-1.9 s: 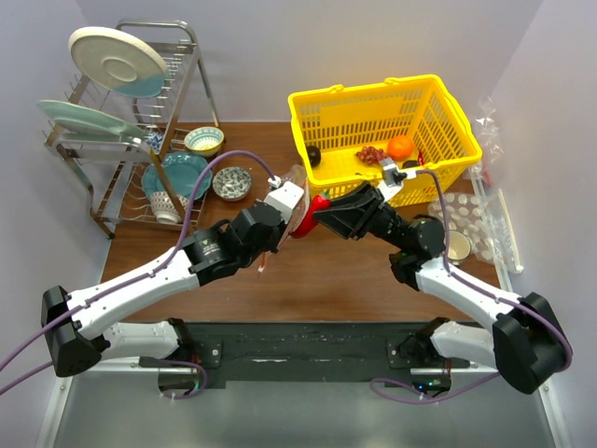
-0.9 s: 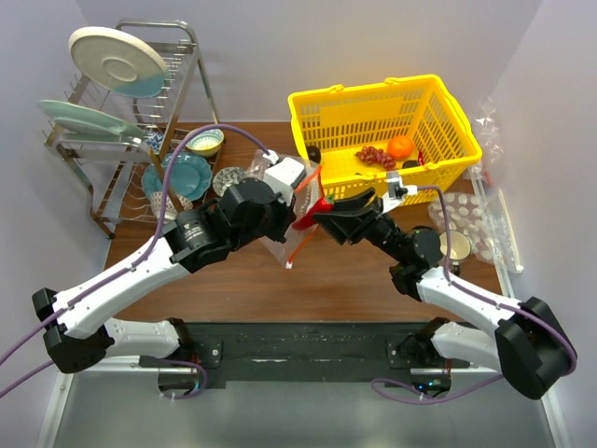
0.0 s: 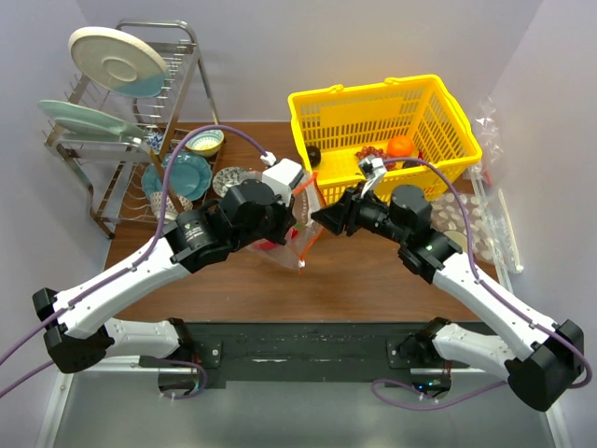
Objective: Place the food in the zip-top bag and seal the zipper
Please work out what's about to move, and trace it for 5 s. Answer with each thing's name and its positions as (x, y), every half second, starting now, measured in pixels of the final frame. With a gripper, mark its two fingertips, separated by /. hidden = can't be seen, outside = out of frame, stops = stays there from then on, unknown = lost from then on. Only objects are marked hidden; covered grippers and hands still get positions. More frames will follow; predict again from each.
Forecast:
clear zip-top bag: (284, 220) (284, 228) (277, 227) (266, 215) (271, 214) (273, 213) (275, 213) (274, 211) stops
red pepper: (277, 241) (275, 252) (266, 252) (252, 236) (256, 239) (258, 238) (259, 237) (257, 236) stops
green cucumber: (376, 179) hidden hidden (376, 179) (376, 179) (376, 178) (376, 176) (365, 128) (343, 118) (326, 147) (319, 172)
robot's left gripper: (295, 220)/(295, 220) (291, 225)/(291, 225) (268, 227)/(268, 227) (254, 208)/(254, 208) (268, 219)/(268, 219) (269, 215)/(269, 215) (269, 216)/(269, 216) (268, 214)/(268, 214) (269, 215)/(269, 215) (268, 215)/(268, 215) (263, 212)/(263, 212)
robot's right gripper: (312, 214)/(319, 210) (320, 227)/(333, 222) (331, 184)/(347, 178) (371, 130)/(387, 130) (371, 179)/(393, 171) (376, 185)/(388, 179) (368, 175)/(372, 173) (359, 113)/(363, 112) (341, 99)/(342, 99) (321, 149)/(321, 147) (314, 168)/(316, 165)

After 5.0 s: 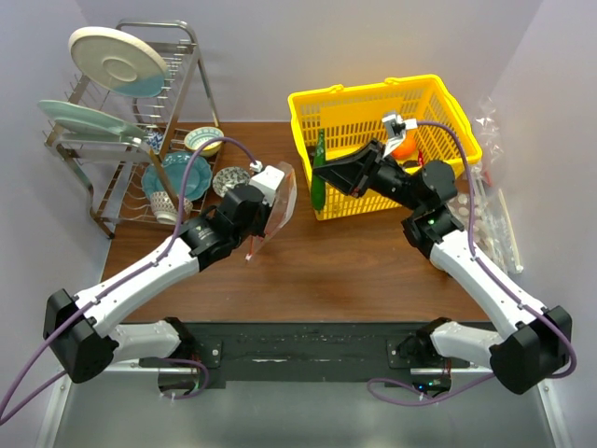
clear zip-top bag: (271, 208) (275, 210) (280, 212) (283, 215) (286, 217) (290, 221) (296, 213) (290, 207) (279, 206) (273, 205) (269, 203)
red pepper: (256, 233) (264, 231) (272, 230) (274, 236) (277, 238) (285, 240) (291, 237) (285, 234) (272, 230) (263, 227) (258, 225)
green cucumber: (319, 173) (309, 181) (301, 188) (300, 192) (303, 186) (302, 184) (294, 200) (285, 216) (272, 220) (263, 221) (259, 222)
robot's left gripper: (263, 212)/(263, 212) (266, 216)/(266, 216) (278, 211)/(278, 211) (285, 217)/(285, 217) (288, 220)/(288, 220) (295, 226)/(295, 226) (296, 211)/(296, 211) (291, 208)/(291, 208) (272, 204)/(272, 204) (266, 205)/(266, 205) (256, 201)/(256, 201)
robot's right gripper: (314, 168)/(316, 165) (295, 191)/(296, 187) (299, 187)/(300, 183) (293, 191)/(296, 189) (305, 181)/(307, 178) (296, 183)/(298, 180) (296, 192)/(300, 185) (305, 188)/(312, 181) (313, 189)/(344, 176) (327, 180)/(361, 169) (319, 164)/(356, 156)

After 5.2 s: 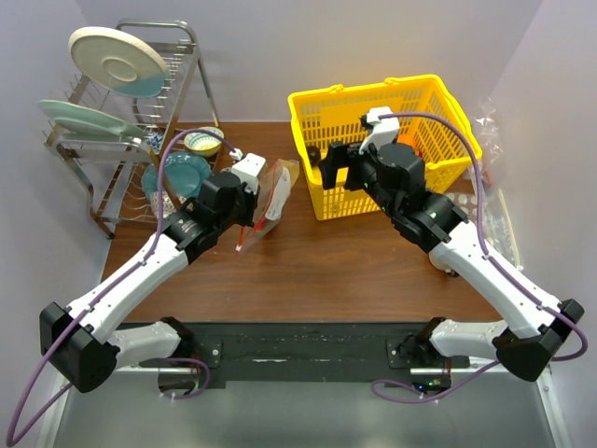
bunch of red grapes: hidden hidden (377, 155) (377, 155) (377, 155) (378, 156) (375, 146) (363, 124) (334, 129) (317, 147) (309, 175)
robot's right gripper: (320, 162)/(357, 154) (324, 169)/(355, 157) (349, 129)/(382, 130) (379, 112)/(410, 119) (374, 142)/(402, 145) (371, 153)/(398, 155) (378, 152)/(382, 153) (374, 107)/(377, 108) (343, 110)/(345, 110) (320, 158)/(321, 157) (305, 198)/(306, 198)

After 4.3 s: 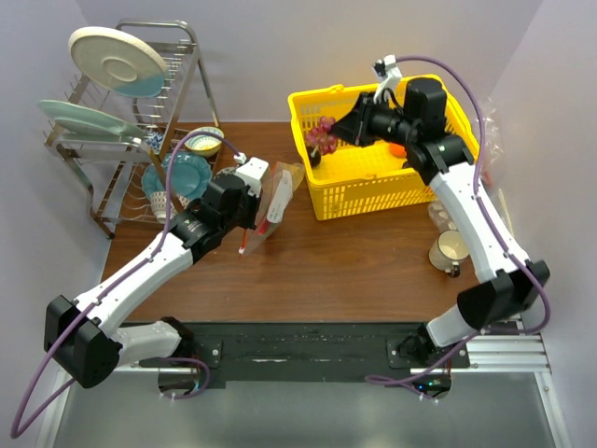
clear zip-top bag: (271, 205) (271, 205) (271, 205) (272, 206) (278, 212) (283, 218) (287, 224) (282, 223) (278, 222) (273, 213) (259, 208)
red pepper: (261, 227) (261, 227) (261, 227) (262, 227) (266, 235) (273, 243) (278, 247) (273, 251) (270, 253) (265, 245) (246, 234)
green cucumber: (261, 225) (261, 225) (261, 225) (262, 225) (266, 229) (272, 234) (279, 241) (272, 242) (271, 245) (269, 240) (248, 229)
bunch of red grapes: (321, 136) (312, 164) (304, 192) (295, 219) (291, 228) (285, 227) (285, 225) (290, 226) (282, 233) (270, 231) (251, 224)
robot's left gripper: (257, 207)/(257, 207) (257, 207)/(257, 207) (257, 207)/(257, 207) (258, 208)/(258, 208) (272, 215)/(272, 215) (284, 226)/(284, 226) (283, 225)/(283, 225) (281, 216)/(281, 216) (276, 220)/(276, 220) (267, 212)/(267, 212) (237, 194)/(237, 194)
robot's right gripper: (328, 129)/(330, 129) (314, 184)/(315, 184) (304, 201)/(304, 200) (297, 208)/(297, 207) (291, 220)/(291, 219) (288, 217)/(288, 216) (285, 219)/(285, 218) (291, 214)/(292, 214) (283, 208)/(297, 200) (297, 207)/(310, 201) (333, 151)/(347, 149)

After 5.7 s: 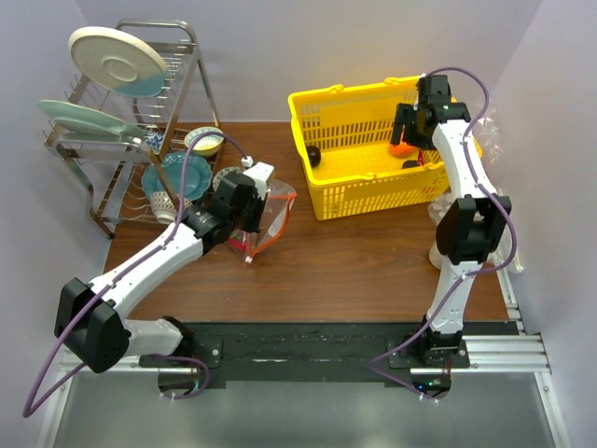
clear zip-top bag: (262, 219) (264, 219) (264, 219) (264, 219) (263, 219) (262, 218) (275, 215) (274, 216) (277, 217) (280, 217) (282, 216)
red pepper: (239, 245) (240, 245) (240, 245) (240, 245) (239, 244) (238, 242) (261, 245) (270, 248) stops
green cucumber: (240, 233) (241, 234) (241, 234) (241, 234) (241, 234) (241, 233) (262, 239) (264, 244) (266, 248) (271, 246) (276, 244)
bunch of red grapes: (251, 233) (252, 234) (252, 234) (252, 234) (251, 234) (250, 233) (266, 234) (270, 234) (272, 237) (275, 233) (278, 228)
dark wrinkled fruit: (410, 167) (410, 167) (409, 166) (400, 155) (365, 166) (319, 202) (283, 219) (281, 212) stops
dark round plum: (312, 156) (312, 156) (312, 156) (312, 156) (312, 156) (312, 156) (312, 155) hidden hidden hidden (333, 149)
robot's left gripper: (260, 217)/(260, 217) (264, 217)/(264, 217) (264, 218)/(264, 218) (264, 217)/(264, 217) (263, 216)/(263, 216) (263, 216)/(263, 216) (272, 206)/(272, 206) (275, 202)/(275, 202) stops
robot's right gripper: (395, 144)/(421, 147) (398, 154)/(423, 156) (400, 168)/(423, 169) (395, 160)/(410, 162) (365, 117)/(378, 119) (307, 198)/(315, 193) (275, 226)/(283, 220) (272, 208)/(285, 203) (273, 205)/(298, 197) (289, 205)/(309, 198) (305, 213)/(306, 212)

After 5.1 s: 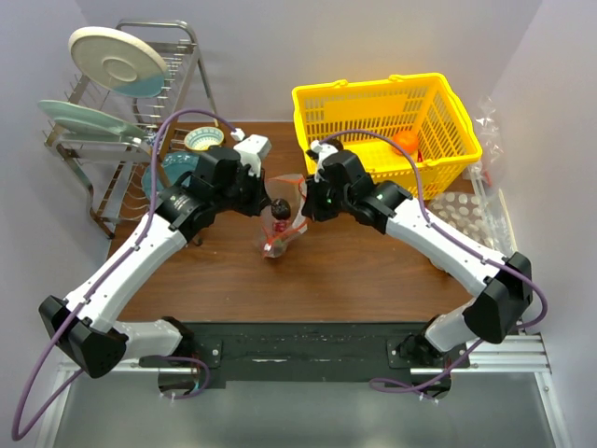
clear zip-top bag: (283, 216) (277, 212) (273, 211) (269, 212) stops
red pepper: (273, 247) (273, 246) (265, 244) (252, 242) stops
green cucumber: (277, 244) (275, 244) (266, 239) (251, 232) (246, 231) stops
bunch of red grapes: (279, 227) (278, 229) (272, 229) (262, 228) stops
dark round plum: (333, 149) hidden hidden (333, 150) (333, 151) (333, 152) (334, 154) (333, 157) (335, 158) (338, 154) (342, 122)
robot's left gripper: (271, 201)/(271, 201) (263, 203)/(263, 203) (257, 193)/(257, 193) (264, 201)/(264, 201) (269, 210)/(269, 210) stops
robot's right gripper: (304, 211)/(304, 211) (288, 194)/(288, 194) (293, 189)/(305, 187) (339, 141)/(353, 142) (330, 139)/(357, 142) (324, 147)/(349, 151) (332, 142)/(340, 143) (327, 120)/(353, 122) (326, 157)/(350, 159) (330, 156)/(347, 157) (332, 127)/(351, 126)

